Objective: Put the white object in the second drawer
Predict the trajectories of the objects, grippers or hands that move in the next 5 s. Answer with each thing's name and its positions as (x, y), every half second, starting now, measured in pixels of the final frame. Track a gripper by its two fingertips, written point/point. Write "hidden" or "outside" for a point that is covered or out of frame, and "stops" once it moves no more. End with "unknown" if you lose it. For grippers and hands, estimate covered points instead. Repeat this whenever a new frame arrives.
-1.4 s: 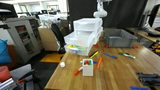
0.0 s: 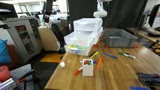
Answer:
gripper: (47, 22)/(45, 20) (43, 32)/(42, 29) (43, 40)/(42, 35) (46, 54)/(44, 49) (47, 55)/(45, 50) (55, 61)/(51, 55) (58, 63)/(55, 58) (59, 65)/(55, 60) (60, 66)/(56, 61) (61, 66)/(59, 63) (62, 65)/(62, 65)

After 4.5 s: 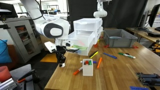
small white cap: (63, 65) (65, 64) (65, 64) (65, 64) (65, 64) (65, 63) (66, 62) (67, 48) (68, 32) (72, 34) (76, 39)
gripper: (61, 66)/(59, 63) (62, 65)/(62, 65) (62, 65)/(61, 64) (63, 64)/(59, 60) (65, 63)/(60, 59) (66, 63)/(62, 61) (67, 62)/(65, 61) (66, 49)/(64, 48) (69, 31)/(67, 31) (74, 34)/(71, 34) (79, 35)/(75, 36)

